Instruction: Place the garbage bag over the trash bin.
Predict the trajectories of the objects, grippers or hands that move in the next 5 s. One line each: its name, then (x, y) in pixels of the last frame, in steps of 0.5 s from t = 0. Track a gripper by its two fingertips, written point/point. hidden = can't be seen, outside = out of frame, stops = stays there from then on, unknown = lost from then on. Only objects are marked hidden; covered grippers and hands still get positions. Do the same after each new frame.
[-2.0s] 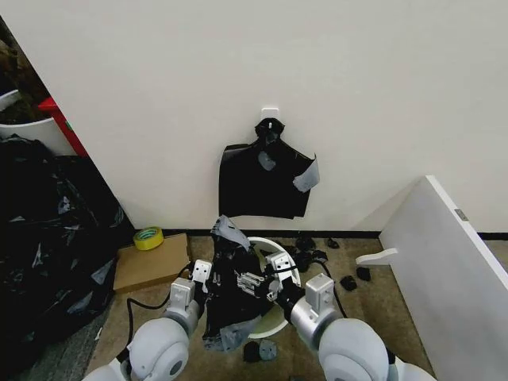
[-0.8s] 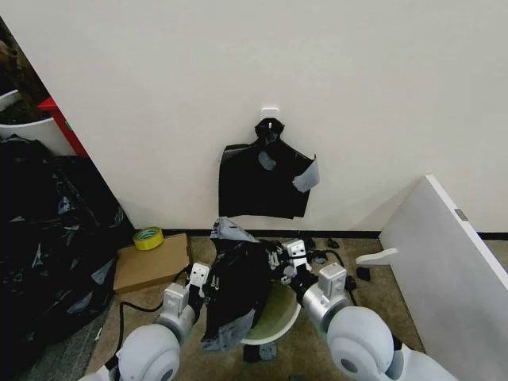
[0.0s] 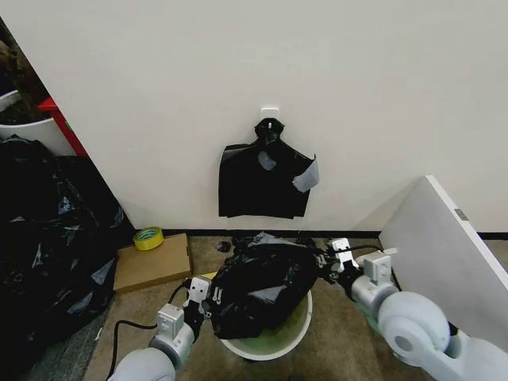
black garbage bag: (262, 284) (272, 283) (268, 280) (268, 279) (266, 278) (265, 280) (267, 289) (269, 296) (270, 303) (268, 297) (249, 283)
green trash bin with white rim: (264, 308) (275, 312) (264, 302) (264, 300) (257, 300) (257, 301) (258, 310) (260, 317) (263, 322) (261, 316) (247, 291)
robot's left gripper: (222, 274)/(223, 274) (233, 273)/(233, 273) (221, 264)/(222, 264) (223, 267)/(224, 267) (217, 271)/(217, 271) (216, 272)/(217, 272) (221, 273)/(221, 273) (225, 279)/(226, 280) (227, 281)/(227, 282) (223, 278)/(224, 278) (206, 264)/(207, 264)
robot's right gripper: (311, 250)/(311, 250) (314, 256)/(314, 256) (318, 267)/(317, 267) (325, 259)/(318, 260) (345, 257)/(325, 257) (330, 250)/(308, 266) (286, 281)/(263, 313) (290, 294)/(271, 315) (286, 314)/(280, 321) (282, 321)/(282, 321) (279, 336)/(279, 336)

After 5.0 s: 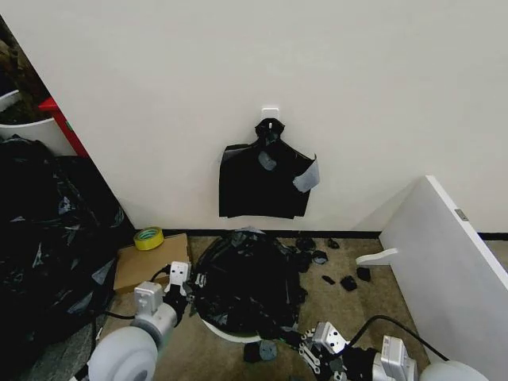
black garbage bag: (249, 283) (248, 283) (255, 278) (251, 275) (246, 270) (251, 274) (271, 291) (275, 305) (275, 309) (275, 313) (276, 315)
green trash bin with white rim: (247, 291) (247, 283) (254, 281) (251, 277) (247, 272) (252, 277) (270, 295) (274, 308) (273, 312) (274, 315) (275, 317)
robot's left gripper: (206, 264)/(207, 264) (208, 261)/(209, 261) (216, 267)/(216, 267) (211, 267)/(212, 266) (201, 257)/(202, 257) (210, 258)/(211, 258) (232, 269)/(233, 269) (232, 280)/(233, 280) (232, 282)/(233, 282) (234, 285)/(235, 285) (235, 284)/(236, 285)
robot's right gripper: (279, 336)/(279, 336) (276, 352)/(276, 353) (284, 330)/(284, 331) (286, 338)/(284, 345) (286, 315)/(271, 347) (284, 275)/(271, 284) (266, 293)/(266, 293) (259, 294)/(259, 294) (264, 282)/(264, 283) (258, 289)/(257, 289) (248, 288)/(248, 288)

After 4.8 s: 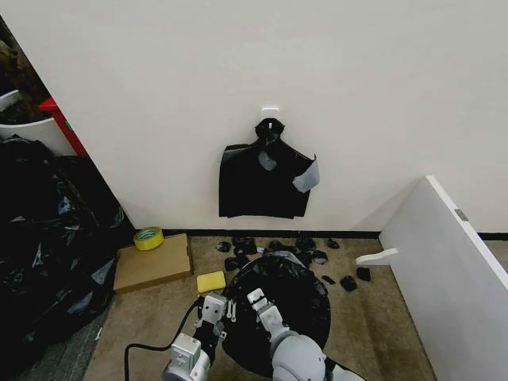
black garbage bag: (276, 314) (276, 315) (275, 317) (277, 319) (278, 323) (268, 322) (259, 303) stops
green trash bin with white rim: (275, 317) (275, 317) (275, 318) (276, 321) (277, 325) (268, 324) (259, 306) (262, 299) stops
robot's left gripper: (235, 284)/(235, 284) (236, 281)/(237, 282) (235, 284)/(236, 284) (236, 285)/(236, 285) (238, 291)/(239, 292) (230, 292)/(231, 292) (222, 285)/(222, 285) (227, 288)/(228, 288) (219, 292)/(229, 288) (207, 299)/(233, 297) (158, 256)/(196, 257)
robot's right gripper: (253, 297)/(253, 297) (253, 296)/(253, 296) (253, 293)/(253, 293) (249, 293)/(249, 293) (246, 291)/(246, 291) (253, 293)/(251, 294) (275, 283)/(255, 293) (296, 278)/(263, 292) (293, 279)/(260, 292) (296, 274)/(262, 285) (359, 255)/(323, 255)

